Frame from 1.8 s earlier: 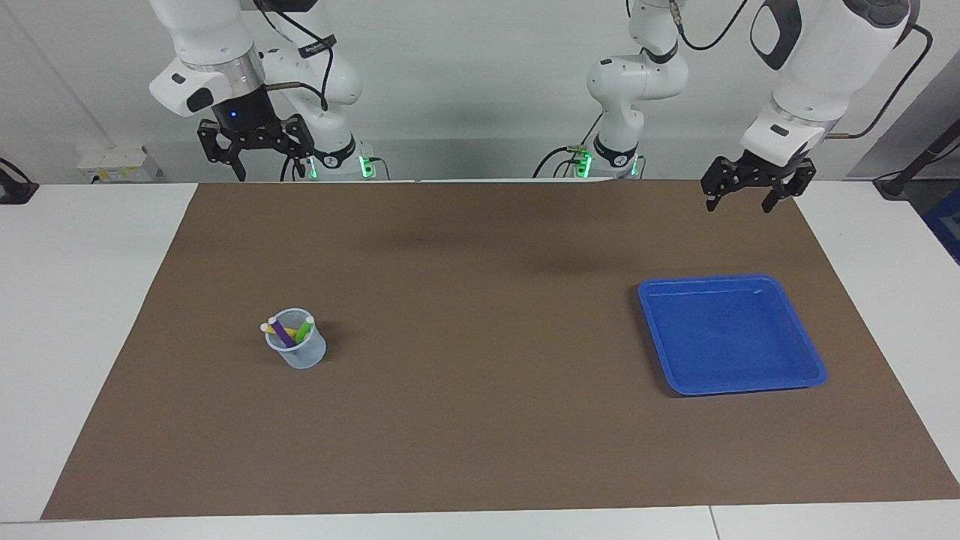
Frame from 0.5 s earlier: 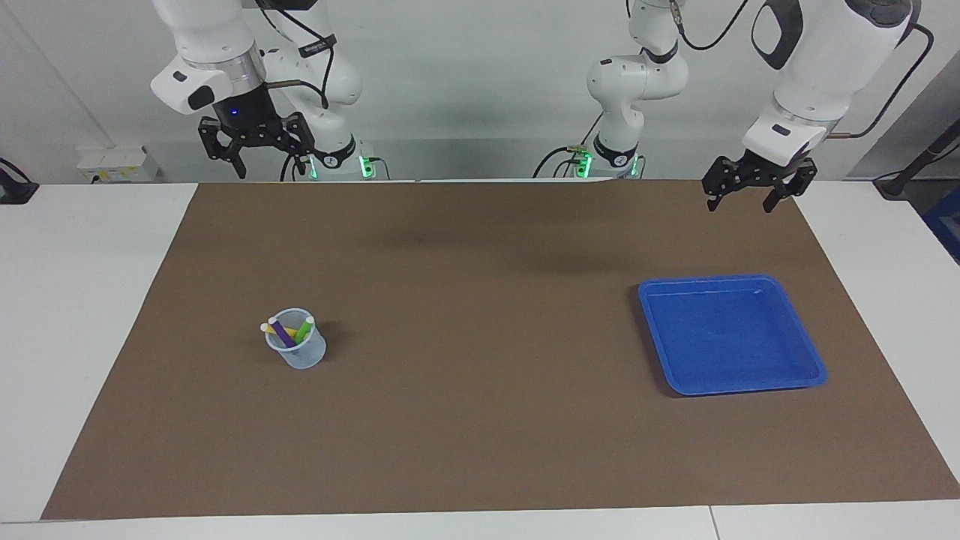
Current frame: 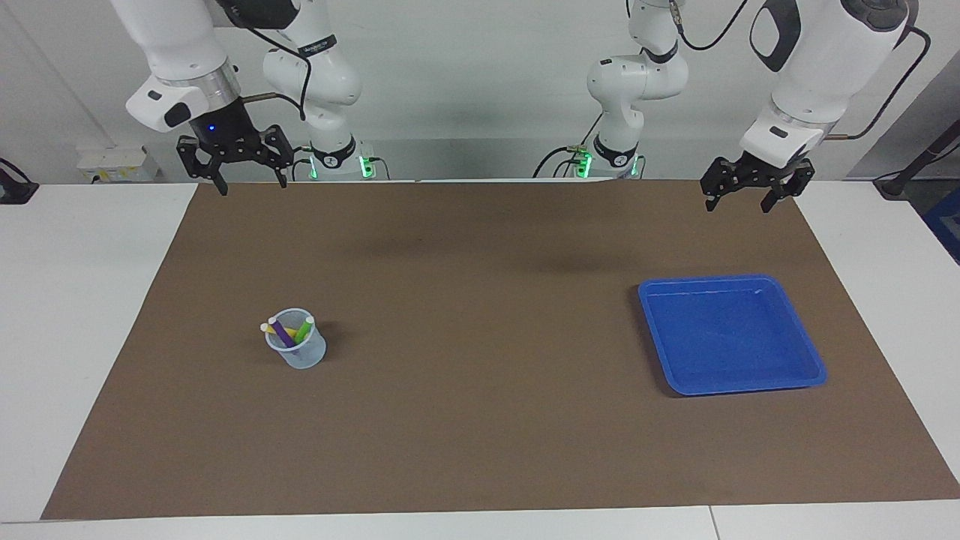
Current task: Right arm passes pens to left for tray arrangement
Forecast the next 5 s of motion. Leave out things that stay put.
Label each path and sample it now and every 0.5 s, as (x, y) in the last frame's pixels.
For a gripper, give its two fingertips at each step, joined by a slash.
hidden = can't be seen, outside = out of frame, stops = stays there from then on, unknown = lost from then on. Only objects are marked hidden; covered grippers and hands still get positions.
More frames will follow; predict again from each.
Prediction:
robot's right gripper: (223, 200)/(277, 193) (227, 259)/(278, 248) (248, 310)/(294, 297) (268, 322)/(304, 311) (261, 324)/(296, 312) (264, 327)/(295, 318) (272, 327)/(295, 319) (274, 326)/(296, 319) stops

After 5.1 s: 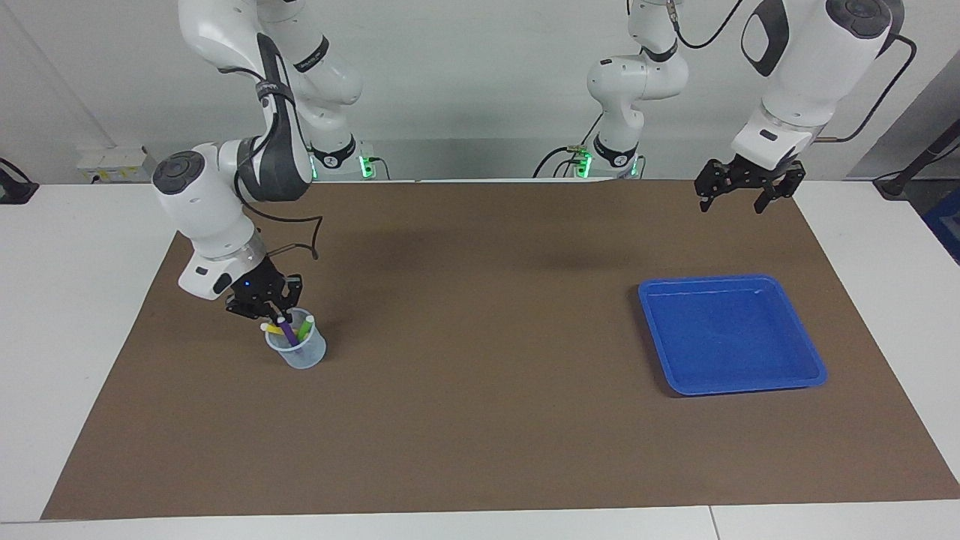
purple pen: (293, 339) (287, 337) (272, 307) (288, 276) (360, 272) (491, 258) (546, 264) (573, 262) stops
robot's left gripper: (707, 208)/(757, 209) (707, 208)/(757, 208) (712, 209)/(760, 209) (707, 208)/(751, 210) (677, 207)/(708, 205) (652, 217)/(663, 205) (626, 236)/(625, 220) (616, 273)/(610, 255) (589, 278)/(587, 259) (579, 277)/(578, 260) (571, 270)/(571, 265)
robot's right gripper: (280, 324)/(289, 321) (275, 320)/(284, 318) (256, 286)/(265, 283) (286, 252)/(295, 249) (396, 242)/(404, 241) (481, 231)/(488, 231) (545, 242)/(552, 242) (562, 240)/(568, 240) stops

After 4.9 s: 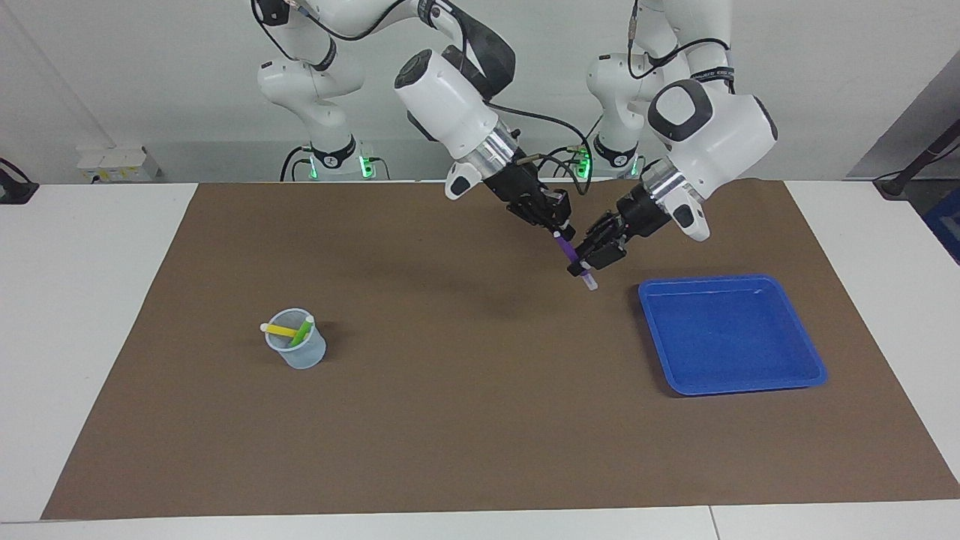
purple pen: (574, 261) (581, 263) (590, 266) (625, 267) (676, 281) (718, 295) (737, 309) (754, 323) (770, 335) stops
robot's left gripper: (571, 272)/(571, 261) (571, 270)/(571, 265) (580, 272)/(580, 267) (616, 276)/(618, 272) (663, 281)/(669, 279) (709, 291)/(717, 291) (733, 310)/(740, 309) (750, 325)/(758, 325) (760, 335)/(768, 335) stops
robot's right gripper: (564, 238)/(571, 238) (566, 236)/(573, 236) (550, 240)/(572, 241) (495, 248)/(533, 249) (389, 263)/(433, 261) (310, 287)/(358, 284) (292, 295)/(341, 291) (292, 309)/(336, 304) (297, 314)/(326, 311) (296, 318)/(320, 315) (297, 321)/(321, 318)

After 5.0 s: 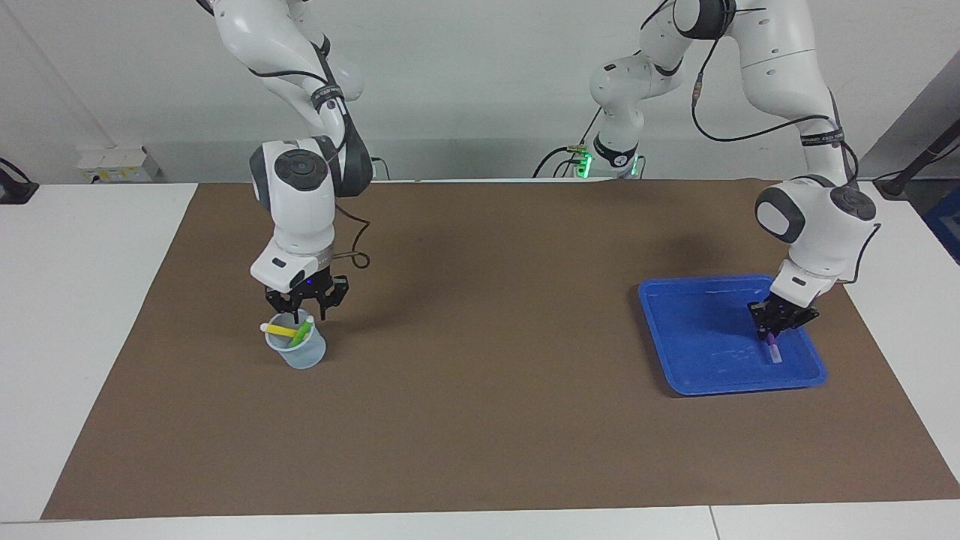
green pen: (300, 337) (300, 337) (300, 338) (299, 338) (297, 339) (292, 333) (295, 299) (324, 261) (390, 253) (464, 261) (509, 282)
robot's left gripper: (765, 339)/(773, 339) (765, 337)/(773, 337) (767, 335)/(775, 335) (758, 335)/(781, 334) (757, 335)/(782, 334) (753, 333)/(787, 333) (757, 331)/(799, 331) (752, 322)/(793, 324) (719, 309)/(753, 310) (675, 295)/(696, 288) (647, 288)/(655, 266)
robot's right gripper: (297, 321)/(321, 318) (299, 322)/(319, 319) (302, 323)/(319, 320) (302, 323)/(316, 321) (300, 323)/(310, 322) (289, 314)/(299, 313) (285, 274)/(295, 273) (310, 237)/(321, 235) (369, 229)/(378, 227) (447, 237)/(455, 237) (498, 265)/(505, 265)

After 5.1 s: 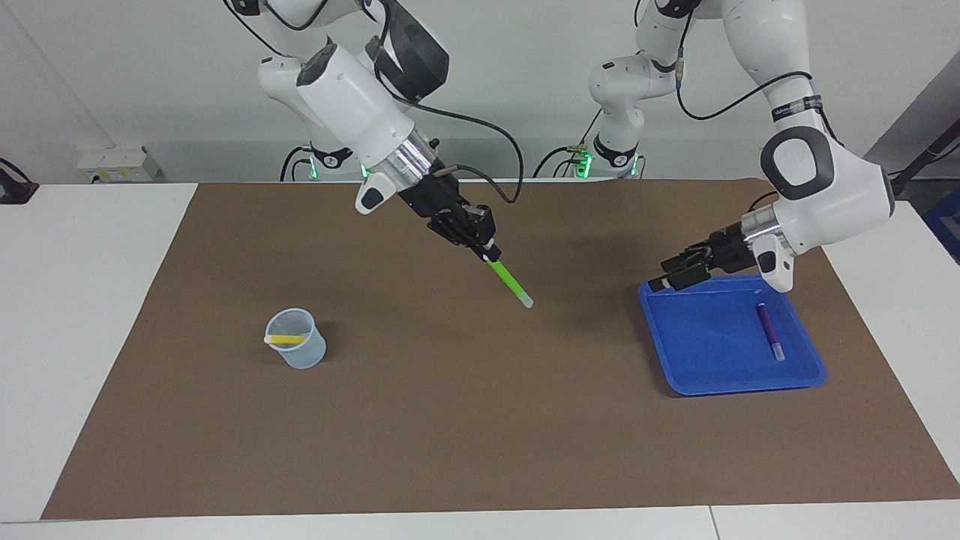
green pen: (509, 282) (521, 288) (528, 291) (528, 291) (528, 291) (528, 291) (530, 290) (532, 289) (555, 289) (614, 297) (655, 300)
robot's left gripper: (643, 287)/(650, 264) (621, 291)/(621, 259) (576, 293)/(576, 259) (545, 297)/(543, 264) (532, 302)/(530, 274) (530, 306)/(528, 284) (529, 302)/(528, 295) (528, 301)/(527, 295) (548, 302)/(549, 296) (601, 307)/(605, 303) (650, 311)/(656, 308)
robot's right gripper: (501, 267)/(508, 267) (509, 268)/(515, 269) (509, 268)/(515, 269) (509, 268)/(515, 269) (509, 268)/(515, 269) (509, 268)/(515, 269) (510, 267)/(517, 268) (505, 268)/(517, 269) (453, 266)/(486, 269) (341, 270)/(383, 269) (255, 284)/(304, 277)

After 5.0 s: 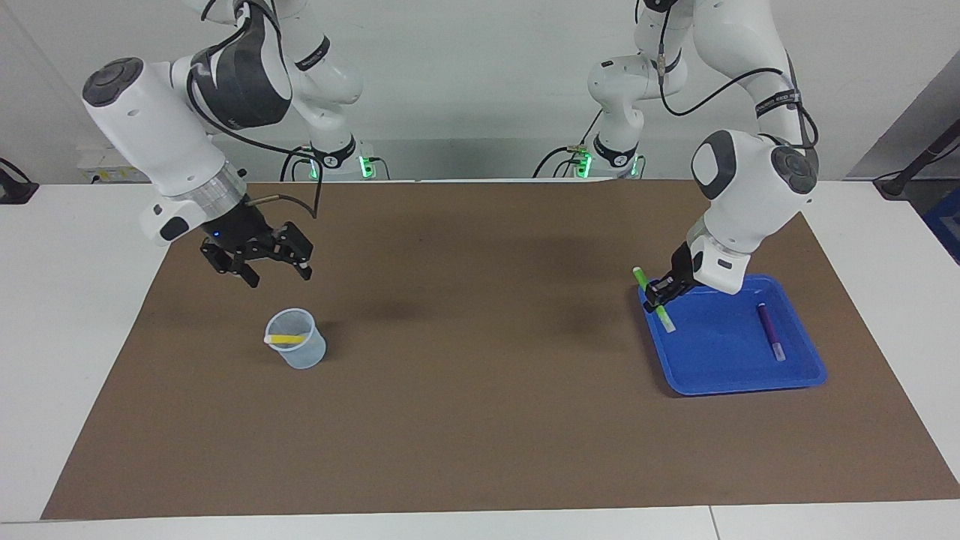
green pen: (654, 300) (698, 305) (720, 320) (725, 323) (732, 326) (734, 326) (730, 326) stops
robot's left gripper: (649, 310)/(656, 308) (695, 317)/(703, 315) (722, 335)/(730, 334) (725, 337)/(733, 336) (726, 334)/(734, 334) (729, 335)/(737, 335) (726, 334)/(733, 334) (724, 334)/(735, 333) (718, 333)/(741, 332) (716, 333)/(744, 332) (720, 332)/(760, 330)
robot's right gripper: (255, 284)/(304, 277) (226, 290)/(276, 278) (215, 295)/(266, 283) (221, 317)/(269, 304) (236, 338)/(277, 327) (253, 342)/(282, 334) (256, 342)/(278, 336) (261, 342)/(280, 337) (265, 344)/(282, 339) stops

